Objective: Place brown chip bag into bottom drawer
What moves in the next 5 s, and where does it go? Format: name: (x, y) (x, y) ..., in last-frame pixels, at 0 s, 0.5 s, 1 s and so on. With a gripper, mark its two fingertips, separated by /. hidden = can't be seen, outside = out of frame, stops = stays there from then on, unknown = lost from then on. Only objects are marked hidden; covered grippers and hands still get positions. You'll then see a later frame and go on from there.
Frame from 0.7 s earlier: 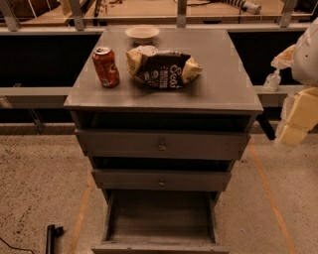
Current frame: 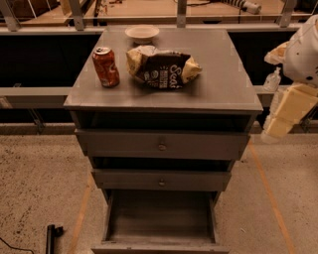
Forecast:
brown chip bag: (163, 68) (163, 68) (163, 68) (163, 68) (163, 68) (163, 69) (168, 74) (180, 91) (183, 114) (181, 132) (177, 143)
robot gripper: (267, 140)/(266, 59) (237, 116)/(243, 46) (206, 93)/(220, 33) (188, 85)/(199, 40) (170, 78)/(179, 48) (159, 75)/(164, 59) (167, 80)/(169, 69) (182, 92)/(184, 82) (187, 114)/(189, 104) (186, 132)/(188, 122) (182, 143)/(185, 134)

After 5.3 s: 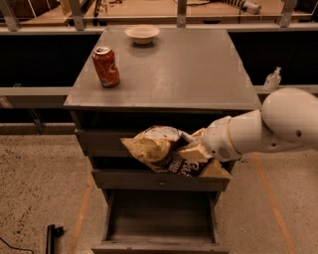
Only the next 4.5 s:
brown chip bag: (174, 153) (171, 175) (171, 187) (172, 196) (173, 204) (173, 214) (171, 220) (167, 223) (164, 227) (164, 227)
robot gripper: (178, 153)/(181, 144) (176, 174)/(179, 166) (176, 187)/(179, 179) (176, 195)/(179, 188) (177, 202)/(179, 196) (177, 212)/(179, 206) (173, 218)/(176, 212) (167, 222)/(172, 214) (158, 225)/(170, 211) (175, 219)/(187, 207)

